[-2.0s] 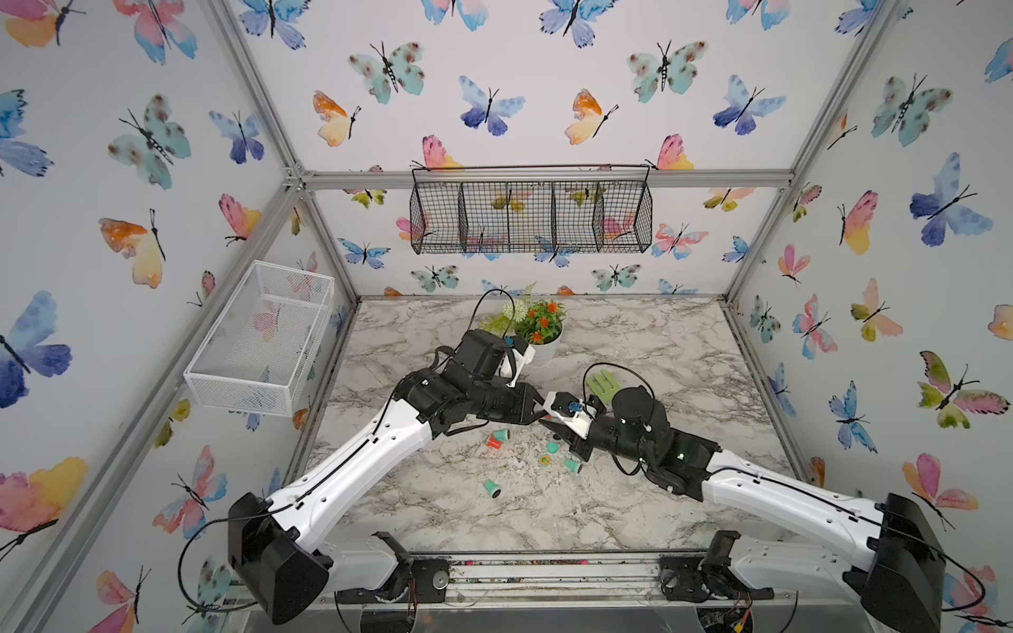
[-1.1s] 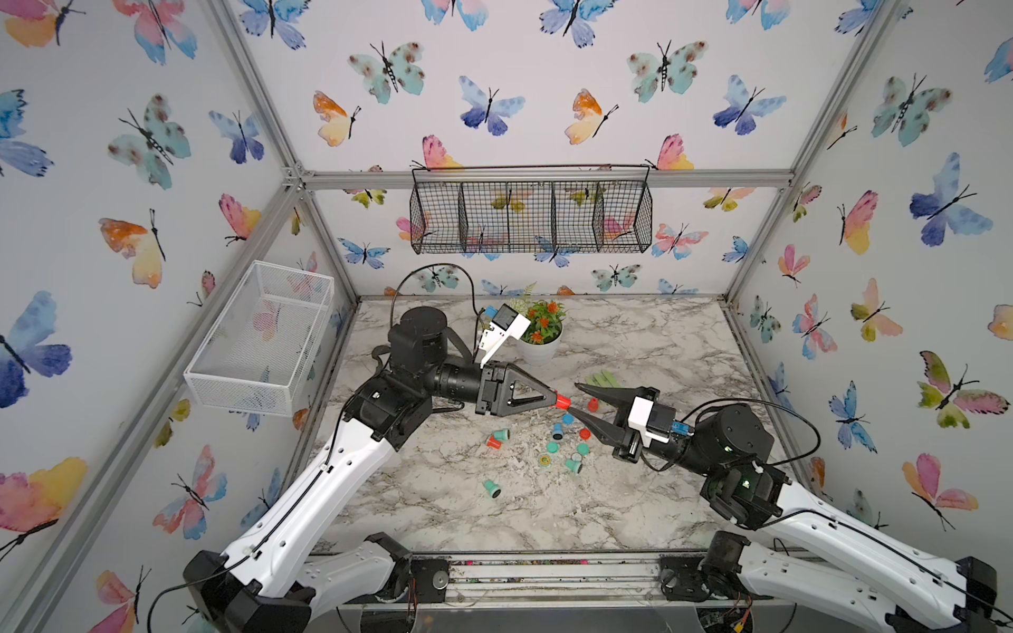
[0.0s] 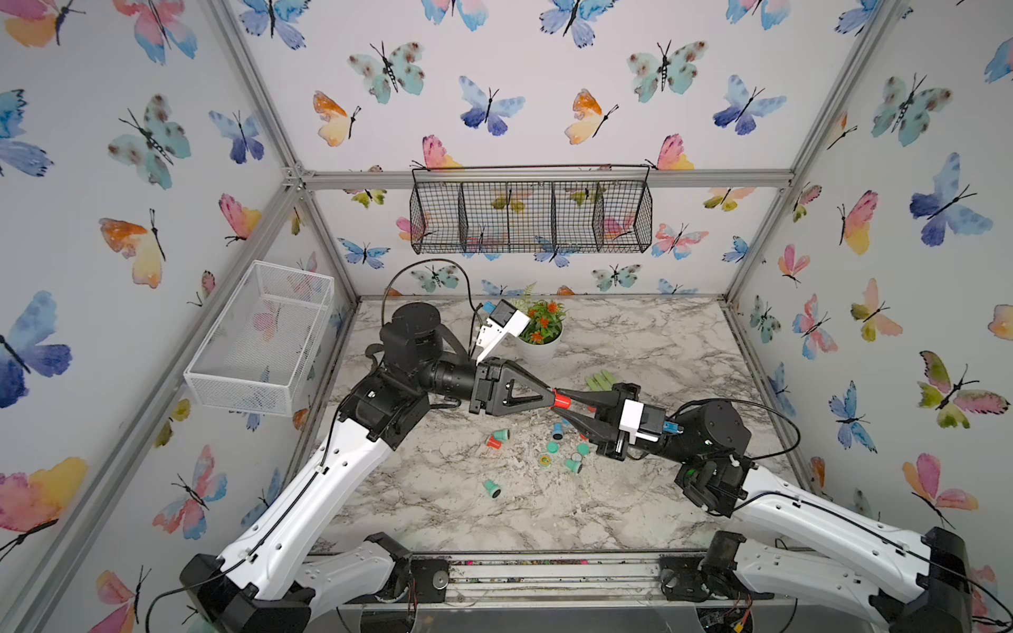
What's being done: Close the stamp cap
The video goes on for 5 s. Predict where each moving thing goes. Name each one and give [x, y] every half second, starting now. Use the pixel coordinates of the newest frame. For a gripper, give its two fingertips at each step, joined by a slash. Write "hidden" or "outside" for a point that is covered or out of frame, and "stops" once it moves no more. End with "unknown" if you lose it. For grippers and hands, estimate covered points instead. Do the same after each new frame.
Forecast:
robot's left gripper: [554, 395]/[553, 398] [553, 394]/[553, 397] [538, 369]/[547, 376] [461, 378]/[481, 374] [445, 385]/[467, 383] stops
robot's right gripper: [553, 405]/[557, 391] [553, 403]/[556, 391] [555, 392]/[560, 382] [544, 397]/[549, 391] [574, 416]/[579, 413] [584, 431]/[589, 428] [584, 433]/[590, 430] stops

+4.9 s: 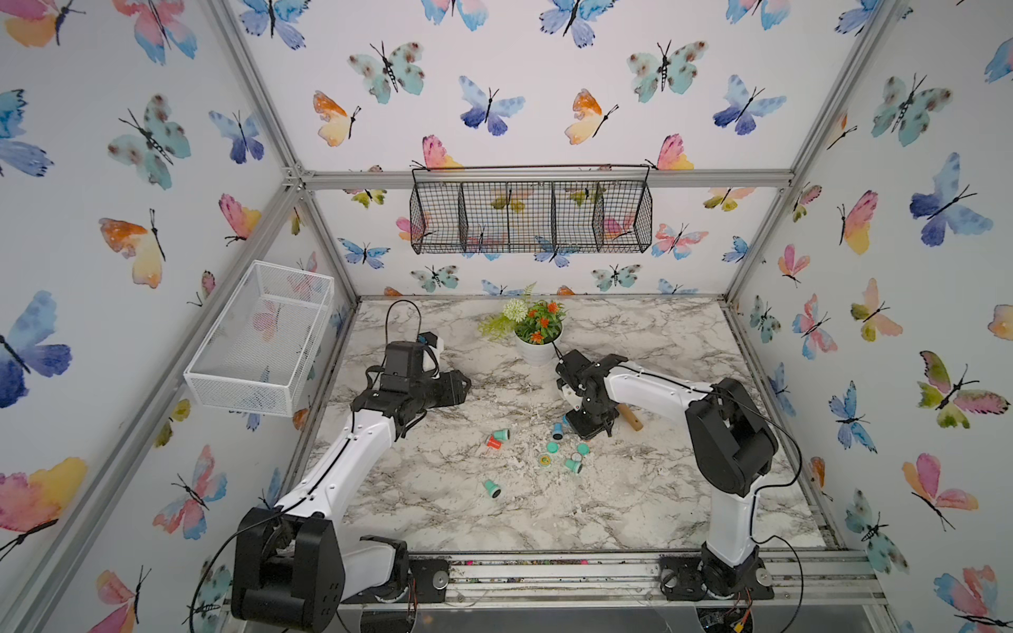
robot's left gripper: [448, 385]/[470, 383] [448, 385]/[470, 383] [448, 385]/[470, 383] [448, 385]/[470, 383] [448, 385]/[470, 383] [449, 386]/[470, 383] [449, 386]/[470, 383] [449, 386]/[470, 383] [462, 395]/[483, 394] [462, 410]/[481, 407] [440, 401]/[457, 394]
robot's right gripper: [587, 440]/[592, 436] [593, 431]/[598, 428] [606, 421]/[612, 419] [606, 410]/[612, 407] [603, 408]/[614, 404] [605, 408]/[614, 405] [605, 411]/[615, 408] [603, 412]/[616, 407] [611, 393]/[625, 388] [568, 406]/[577, 401] [501, 446]/[507, 437]

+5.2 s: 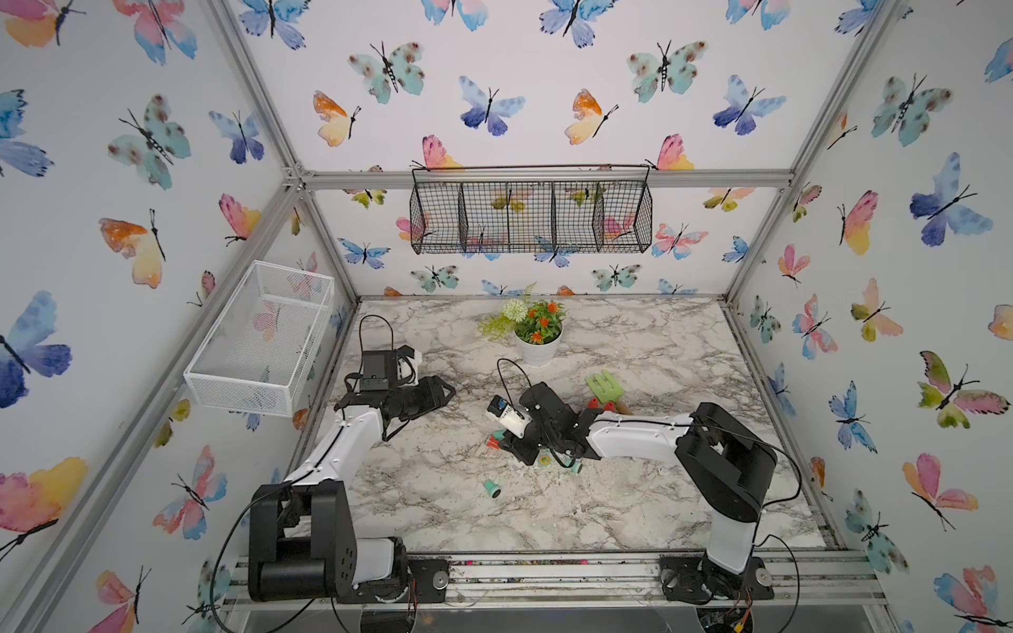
red stamp: [494, 443] [494, 443] [494, 443] [494, 443] [494, 443] [497, 438] hidden hidden [552, 394] hidden hidden
robot's left gripper: [437, 398]/[454, 391] [434, 396]/[450, 388] [433, 396]/[449, 387] [434, 395]/[450, 387] [433, 394]/[449, 385] [434, 396]/[449, 388] [488, 384]/[506, 381] [531, 387]/[548, 388] [534, 398]/[550, 399] stops
robot's right gripper: [499, 446]/[504, 437] [492, 444]/[496, 435] [492, 448]/[496, 439] [491, 451]/[496, 442] [490, 449]/[493, 443] [493, 444]/[496, 438] [524, 423]/[527, 415] [546, 405]/[550, 397] stops

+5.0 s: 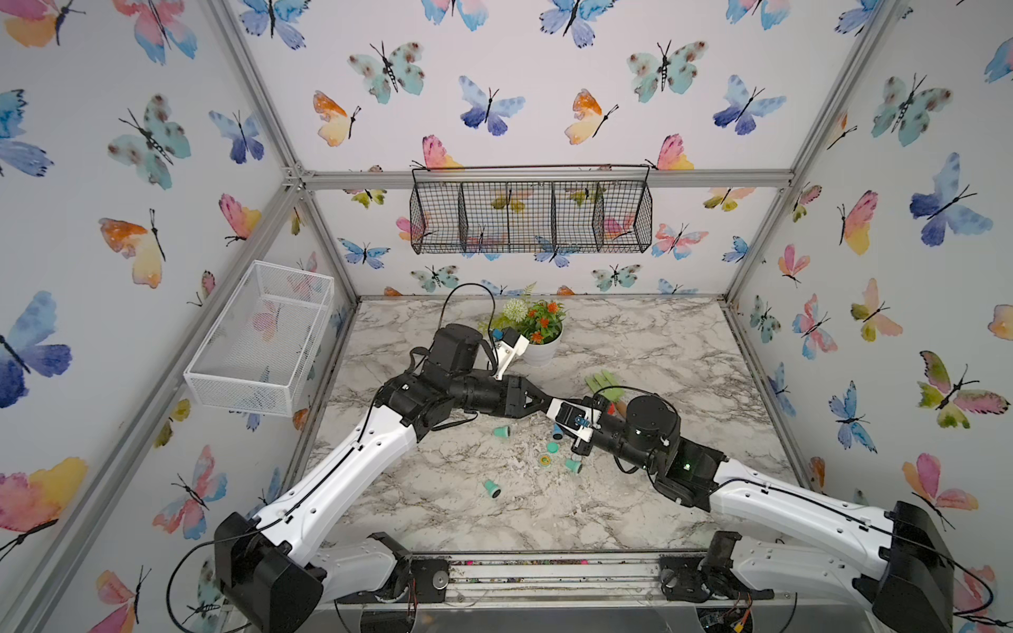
robot's right gripper: [541, 408]/[545, 400] [541, 408]/[545, 400] [551, 407]/[559, 389] [554, 404]/[561, 382] [547, 403]/[553, 384] stops

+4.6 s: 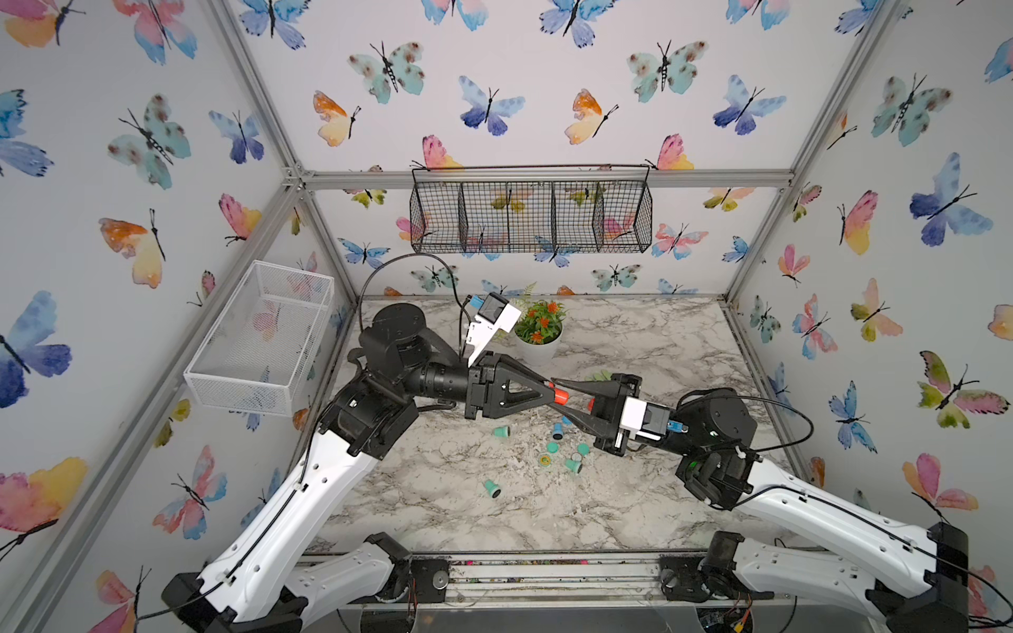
red stamp: [559, 392] [558, 389] [554, 384] [546, 394] hidden hidden [639, 375] stops
teal stamp: [573, 465] [573, 465] [573, 465] [573, 465] [573, 465] [573, 465] [568, 467] [557, 472] [551, 474] [546, 475] [537, 475]
robot's left gripper: [553, 389]/[553, 394] [553, 388]/[553, 393] [533, 357]/[542, 366] [495, 372]/[510, 370] [542, 419]/[557, 422] [592, 456]/[605, 461] [580, 462]/[593, 468] [563, 455]/[576, 461] [574, 446]/[586, 452] [574, 450]/[586, 458] [572, 454]/[583, 461]
robot's right gripper: [549, 401]/[554, 382] [550, 397]/[553, 385] [550, 388]/[554, 377] [541, 395]/[546, 387] [600, 378]/[606, 376] [636, 377]/[643, 377] stops

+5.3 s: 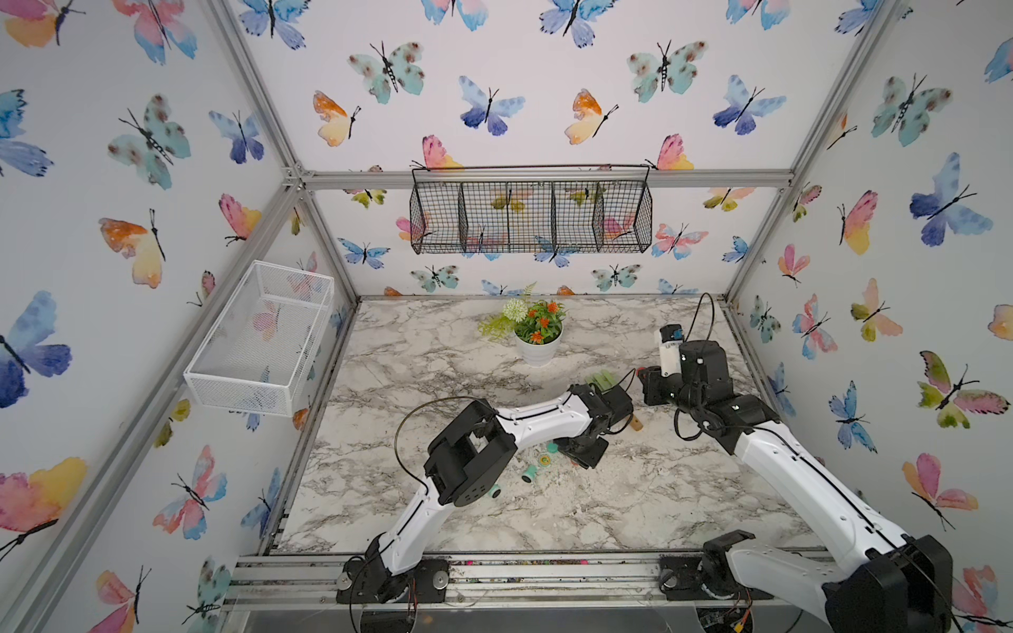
red stamp: [641, 373] [641, 373] [641, 370] [640, 358] [627, 354] [635, 350] [624, 347] [606, 357] [600, 359] stops
robot's left gripper: [572, 454]/[583, 462] [570, 456]/[583, 464] [572, 458]/[582, 464] [570, 438]/[580, 443] [574, 373]/[582, 375] [582, 359]/[583, 364] stops
robot's right gripper: [641, 373]/[648, 372] [641, 372]/[648, 372] [641, 372]/[648, 372] [643, 365]/[650, 364] [619, 358]/[623, 354] [638, 354]/[640, 346] [623, 352]/[623, 343] [602, 364]/[601, 354] [597, 367]/[597, 356] stops

